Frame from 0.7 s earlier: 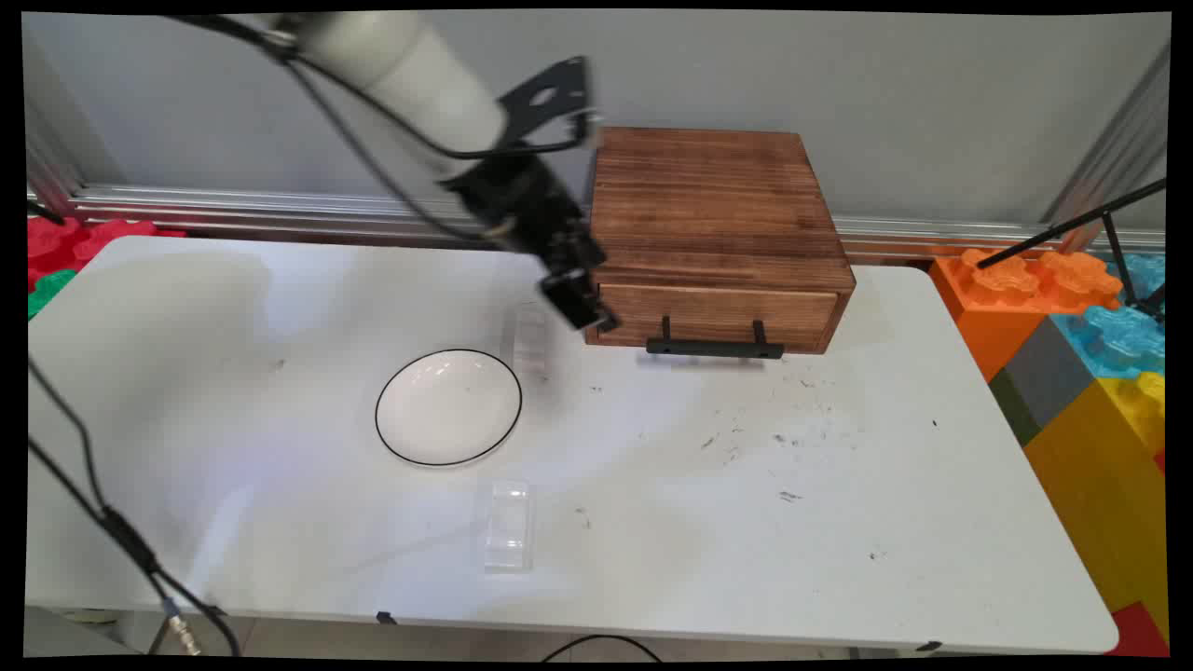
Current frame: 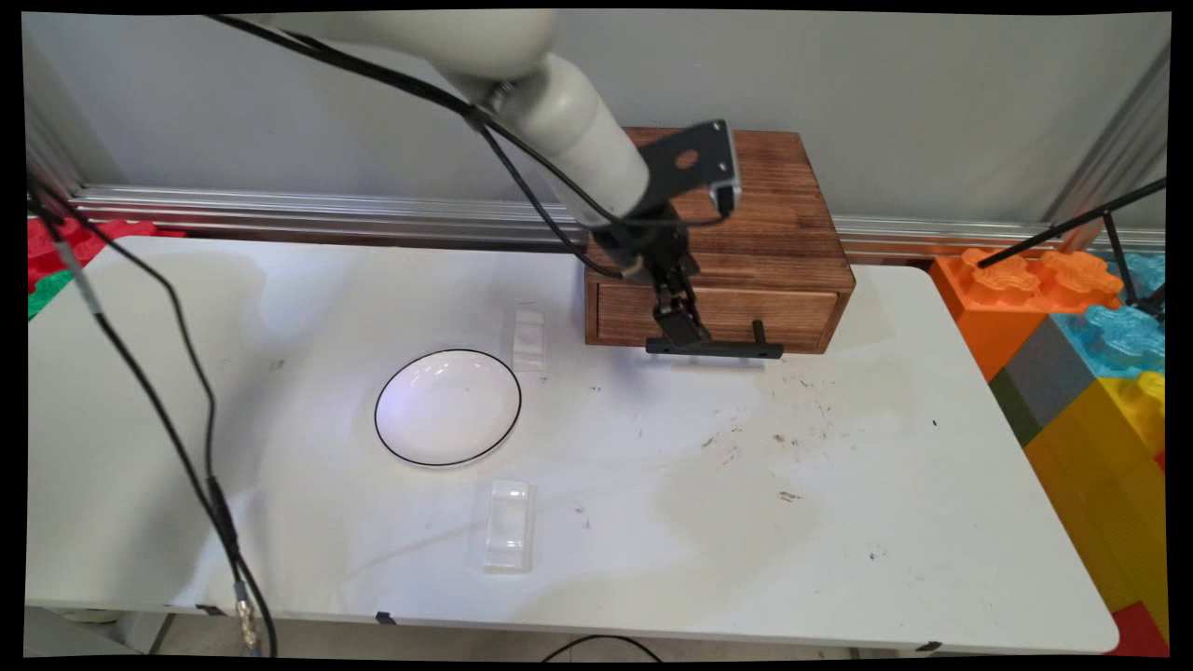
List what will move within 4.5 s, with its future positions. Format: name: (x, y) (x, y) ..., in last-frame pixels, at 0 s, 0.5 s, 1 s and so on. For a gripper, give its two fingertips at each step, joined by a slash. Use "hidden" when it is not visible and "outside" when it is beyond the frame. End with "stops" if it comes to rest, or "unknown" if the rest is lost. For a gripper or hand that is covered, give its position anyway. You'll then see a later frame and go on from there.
wooden drawer with black handle: (706, 257) (706, 257) (706, 257) (707, 259) (709, 274) (714, 303) (719, 333) (723, 359) (728, 380) (729, 388)
metal knife: hidden hidden hidden hidden hidden hidden (702, 322) (705, 347) (707, 366) (708, 375)
metal fork: hidden hidden hidden hidden hidden hidden hidden (715, 389) (718, 410) (719, 419)
white cutlery rest: hidden hidden hidden hidden hidden (741, 307) (746, 337) (750, 362) (752, 381) (753, 390)
black robot gripper: (695, 350)/(682, 289) (704, 374)/(690, 312) (713, 397)/(698, 333) (716, 411)/(701, 343) (717, 441)/(704, 366) (725, 489)/(709, 406) (738, 540)/(720, 450) (743, 586)/(725, 487) (746, 620)/(727, 517) (746, 634)/(727, 529)

